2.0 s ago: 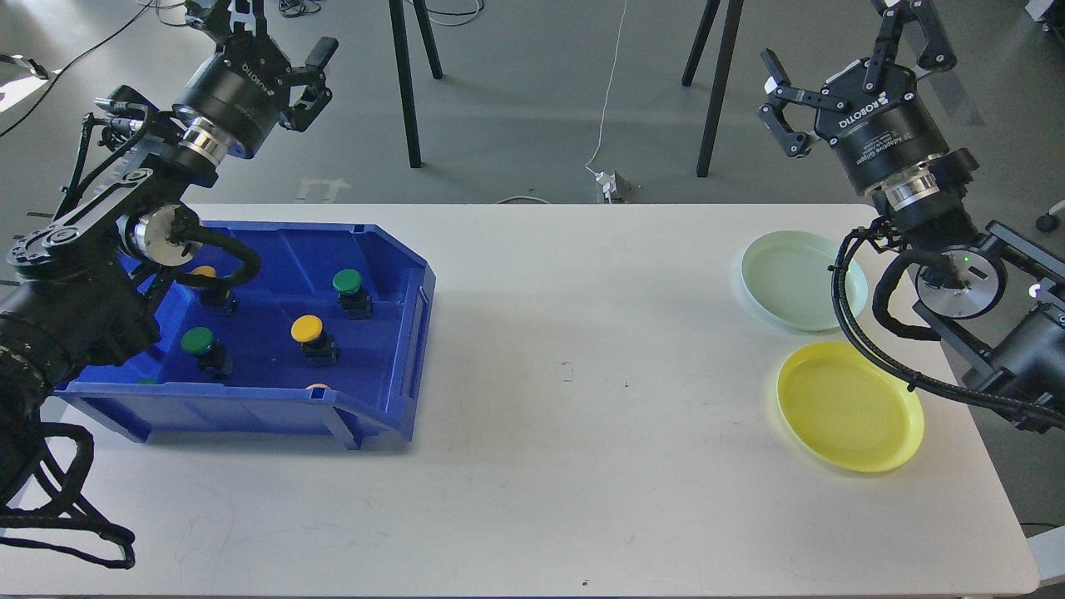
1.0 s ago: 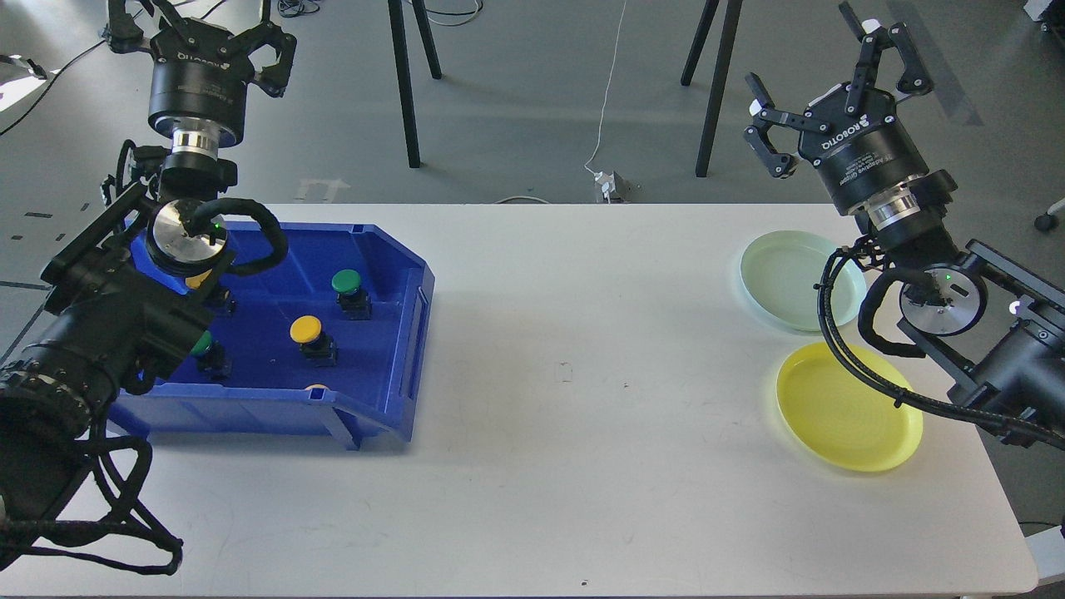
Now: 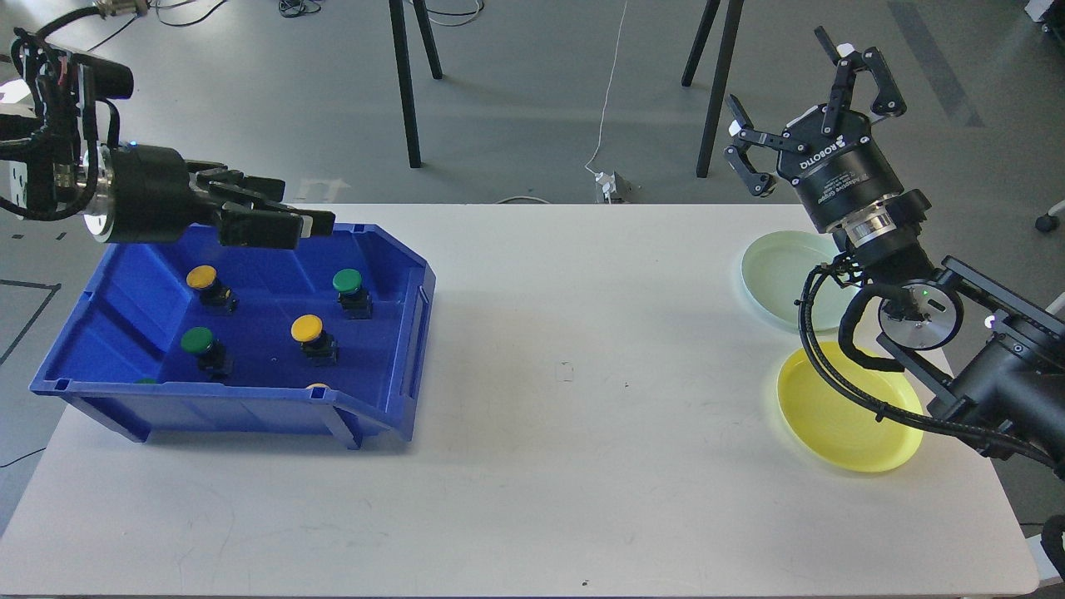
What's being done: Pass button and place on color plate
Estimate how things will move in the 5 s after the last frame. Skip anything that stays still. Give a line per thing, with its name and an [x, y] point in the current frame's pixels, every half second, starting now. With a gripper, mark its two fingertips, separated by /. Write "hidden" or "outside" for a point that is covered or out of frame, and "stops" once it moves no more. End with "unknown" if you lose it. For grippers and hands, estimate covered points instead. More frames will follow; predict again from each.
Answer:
yellow push button: [313, 339] [313, 339] [313, 339] [313, 339] [313, 339] [316, 339] [316, 339] [316, 339] [319, 341] [321, 339] [305, 314]
robot's left gripper: [325, 225]/[278, 198] [306, 285]/[257, 256] [319, 316]/[271, 292] [325, 329]/[277, 306] [334, 337]/[286, 315] [330, 344]/[282, 325] [336, 344]/[290, 326] [331, 339]/[298, 326] [326, 346]/[304, 338] [318, 344]/[314, 342] [300, 313]/[296, 311]
robot's right gripper: [817, 31]/[734, 92] [820, 43]/[739, 103] [822, 64]/[743, 122] [824, 68]/[744, 125] [818, 78]/[741, 136] [818, 87]/[742, 143] [819, 94]/[743, 150] [820, 99]/[744, 155] [820, 106]/[745, 161] [820, 113]/[746, 167] [823, 118]/[749, 171]

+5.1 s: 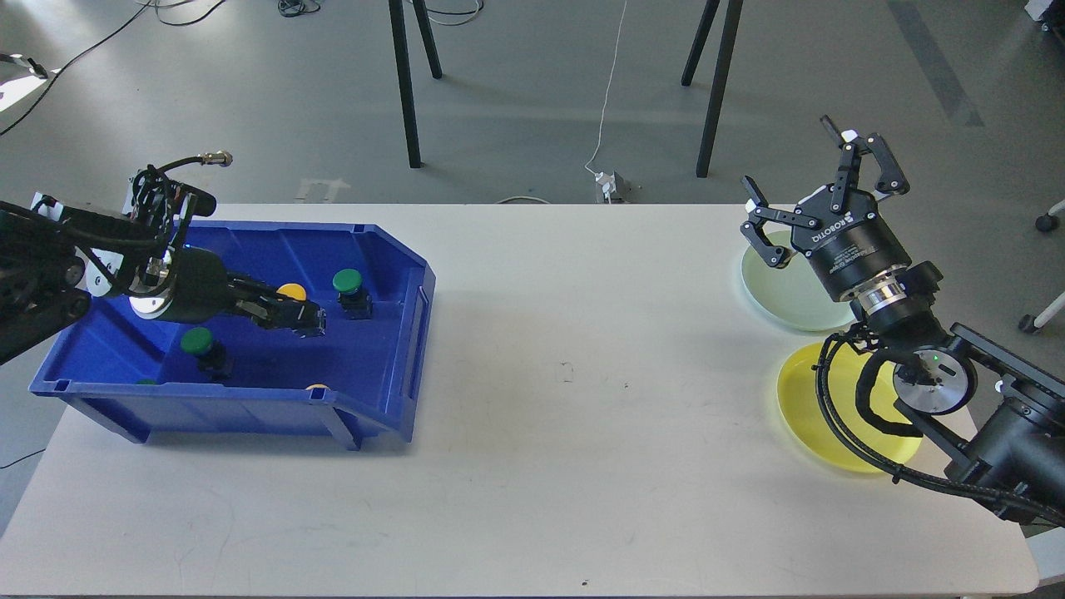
yellow push button: [303, 310] [397, 227] [529, 143] [541, 169] [542, 174] [535, 171] [532, 170] [531, 170] [572, 170] [794, 196] [939, 352]
robot's left gripper: [296, 311]/[291, 309] [295, 183]/[291, 183] [513, 142]/[510, 147] [526, 175]/[524, 179] [523, 176]/[521, 181] [521, 173]/[519, 178] [518, 171]/[516, 176] [516, 162]/[507, 181] [514, 144]/[495, 187] [505, 136]/[488, 182] [505, 135]/[488, 181]
robot's right gripper: [823, 120]/[749, 174] [933, 61]/[838, 112] [924, 48]/[839, 123] [688, 139]/[636, 203] [589, 136]/[543, 202] [574, 131]/[531, 192] [548, 151]/[537, 167] [535, 169]/[534, 170] [549, 167]/[548, 167] [840, 209]/[839, 210] [954, 351]/[954, 352]

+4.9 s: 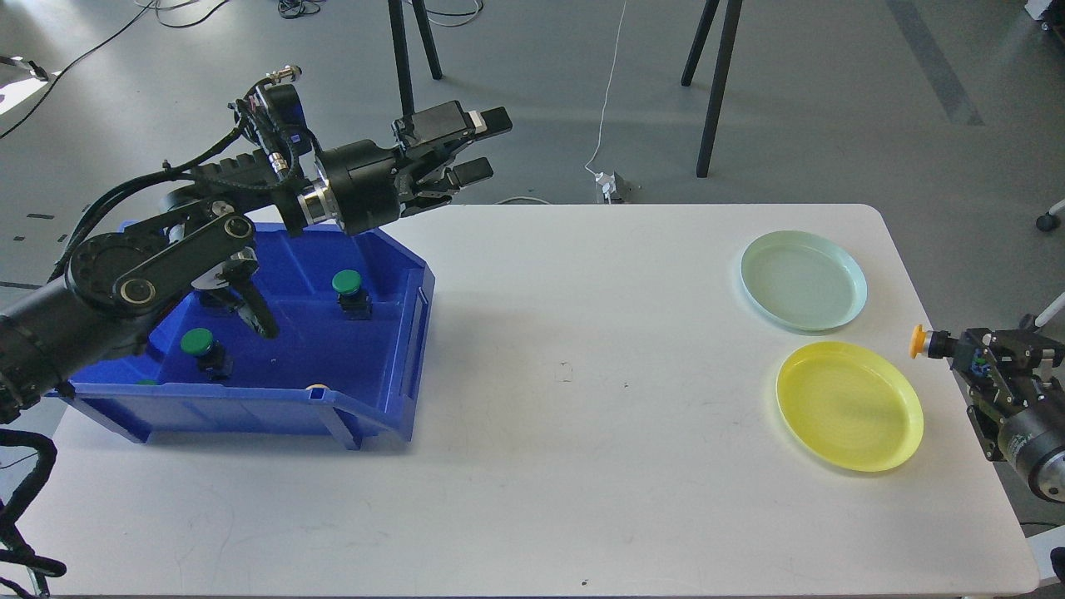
yellow push button: [948, 346] [892, 382] [851, 383] [816, 405] stops
robot's left gripper: [505, 135]/[488, 181] [505, 134]/[487, 181] [507, 135]/[490, 182] [505, 127]/[490, 177] outside/[234, 38] [170, 43]/[162, 100] [202, 228]/[140, 200] [203, 311]/[145, 278] [216, 332]/[161, 300] [220, 354]/[167, 323] [219, 353]/[167, 324]
robot's right gripper: [971, 344]/[971, 345] [893, 386]/[893, 388] [889, 360]/[895, 392] [886, 336]/[890, 373] [879, 149]/[834, 207] [757, 8]/[711, 95] [820, 29]/[768, 109] outside/[829, 80] outside/[843, 78] [911, 13]/[843, 92] [909, 23]/[842, 101]

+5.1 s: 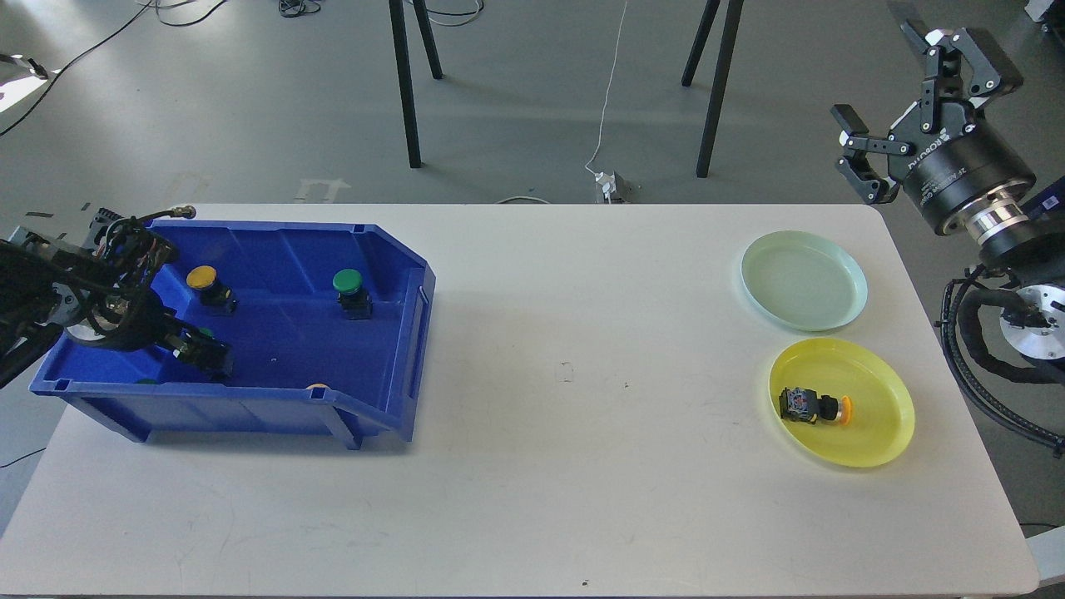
green push button: [206, 353] [207, 353] [209, 352] [211, 338] [214, 257] [300, 143] [497, 153] [511, 170] stops
robot's left gripper: [219, 354]/[168, 325] [209, 362]/[171, 339] [209, 359]/[186, 345] [204, 351]/[195, 345] [193, 269]/[183, 263] [293, 82]/[287, 86] [482, 176]/[478, 183] [494, 184]/[490, 191] stops
robot's right gripper: [909, 24]/[842, 102] [910, 25]/[842, 103] [908, 29]/[841, 106] [907, 37]/[841, 113] [908, 40]/[842, 116] [894, 52]/[830, 126] [804, 124]/[752, 191] [642, 160]/[607, 225] [569, 136]/[541, 204] [527, 140]/[508, 193] [522, 153]/[514, 177]

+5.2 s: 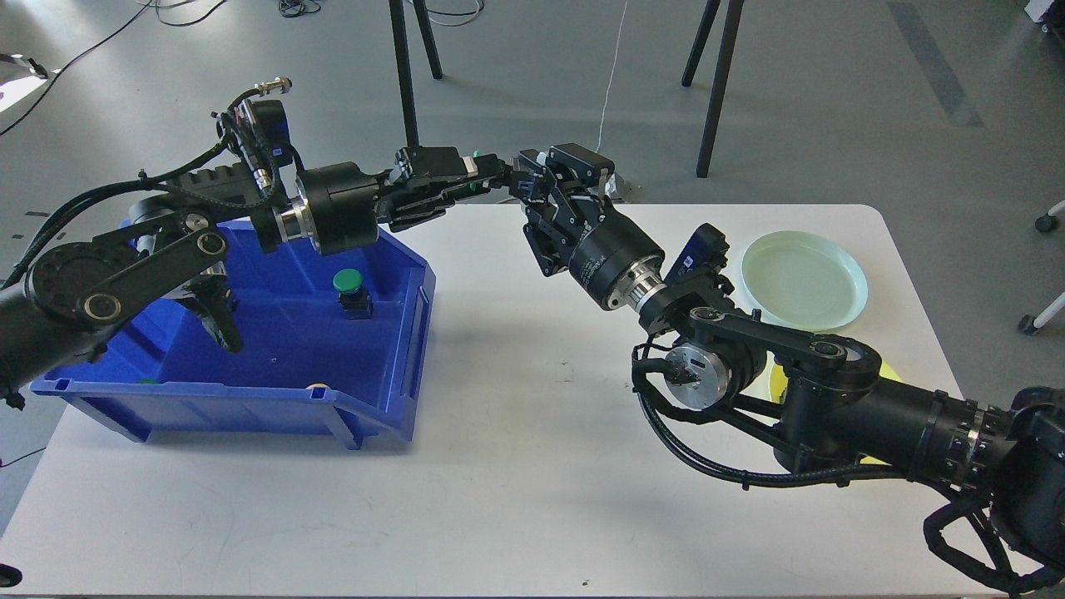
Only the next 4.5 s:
green push button: [509, 173] [509, 179] [663, 169] [756, 187] [805, 218] [853, 249] [821, 257] [775, 267] [766, 272] [767, 275]
robot's left gripper: [493, 184]/[488, 192] [490, 165]/[471, 204] [482, 157]/[465, 199] [481, 156]/[464, 198] [480, 152]/[464, 196] [478, 151]/[462, 195] [478, 151]/[462, 195] [475, 147]/[461, 193] [345, 12]/[373, 86] outside/[262, 68]
robot's right gripper: [518, 160]/[515, 168] [516, 164]/[514, 170] [675, 148]/[674, 151] [828, 230]/[829, 232] [857, 221]/[859, 223] [864, 222]/[880, 233] [859, 234]/[879, 246] [855, 237]/[882, 255] [784, 52]/[771, 99] [785, 21]/[714, 97]

